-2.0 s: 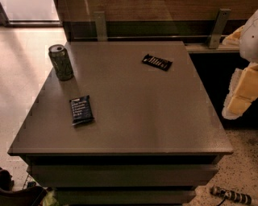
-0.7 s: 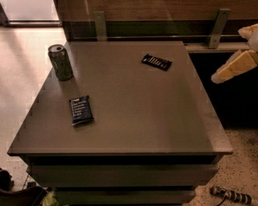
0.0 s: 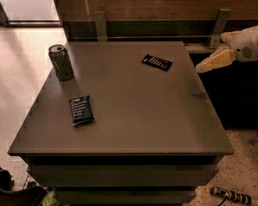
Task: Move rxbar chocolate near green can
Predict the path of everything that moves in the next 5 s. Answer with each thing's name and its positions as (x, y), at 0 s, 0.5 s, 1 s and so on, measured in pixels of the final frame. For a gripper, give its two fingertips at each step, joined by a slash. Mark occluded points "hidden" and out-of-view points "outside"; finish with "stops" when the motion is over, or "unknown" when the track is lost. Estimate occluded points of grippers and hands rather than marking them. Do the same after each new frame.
robot gripper with yellow fingers: (198, 69)/(222, 36) (189, 68)/(209, 39) (179, 69)/(195, 42) (172, 68)/(185, 42) (166, 68)/(179, 43) (160, 69)/(175, 45) (153, 72)/(171, 50) (152, 71)/(170, 51) (152, 65)/(164, 52) (155, 60)/(161, 53) (155, 60)/(161, 53)

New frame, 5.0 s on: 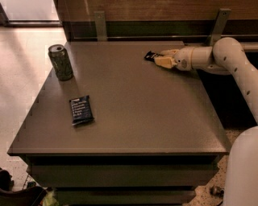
black chocolate RXBAR: (159, 59) (159, 59) (159, 59) (159, 59) (158, 55) (156, 50) (154, 45) (141, 45) (128, 44) (109, 54) (93, 66)
robot gripper with yellow fingers: (155, 60)/(161, 53) (155, 60)/(161, 53) (155, 60)/(161, 53) (155, 60)/(161, 53) (154, 57)/(160, 49) (152, 52)/(158, 44) (150, 47)/(156, 39) (137, 47)/(143, 37) (125, 47)/(131, 35) (106, 57)/(111, 44) (91, 69)/(93, 56)

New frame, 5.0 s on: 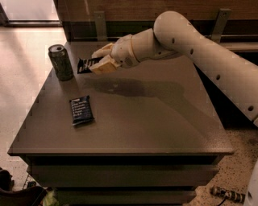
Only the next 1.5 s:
black chocolate RXBAR: (93, 66) (85, 74) (78, 78) (77, 79)
robot gripper with yellow fingers: (91, 69)/(93, 56) (84, 77)/(83, 64) (78, 82)/(76, 68) (77, 83)/(75, 69)

